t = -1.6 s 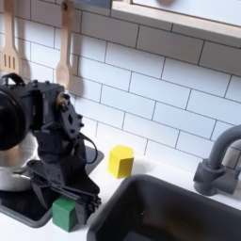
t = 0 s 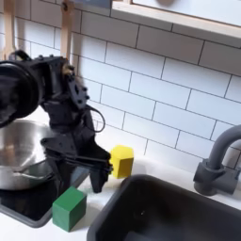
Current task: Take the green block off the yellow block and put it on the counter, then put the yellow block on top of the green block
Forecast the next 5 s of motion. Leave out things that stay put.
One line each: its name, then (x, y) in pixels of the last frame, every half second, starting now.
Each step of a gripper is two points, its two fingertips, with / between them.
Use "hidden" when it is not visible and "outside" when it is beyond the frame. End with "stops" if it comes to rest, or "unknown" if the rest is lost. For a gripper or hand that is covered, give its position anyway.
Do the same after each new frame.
gripper: (73, 175)/(101, 182) (91, 170)/(119, 177) (99, 167)/(126, 176) (106, 162)/(132, 171) (112, 153)/(138, 161) (111, 155)/(137, 162) (107, 161)/(133, 169) (108, 162)/(134, 170) (113, 161)/(134, 168) (115, 161)/(134, 167) (112, 163)/(131, 168)

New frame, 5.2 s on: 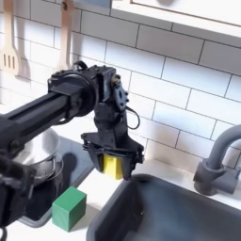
yellow pentagonal block: (114, 163) (111, 159) (107, 159) (89, 161) (71, 170) (66, 182) stops
gripper: (108, 164)/(127, 168) (105, 161)/(125, 165) (101, 160)/(121, 166) (86, 156)/(107, 162) (68, 169)/(89, 177) (59, 185)/(81, 195) (58, 186)/(81, 196) (53, 183)/(83, 195) (56, 178)/(86, 190) (64, 164)/(95, 173) (67, 155)/(98, 163)

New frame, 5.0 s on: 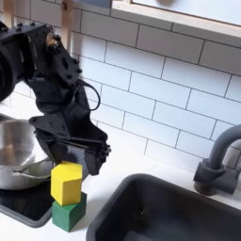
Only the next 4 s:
gripper: (67, 155)/(98, 163) (72, 144)/(103, 151) (70, 142)/(102, 149) (52, 149)/(85, 159) (3, 187)/(36, 203) outside stops

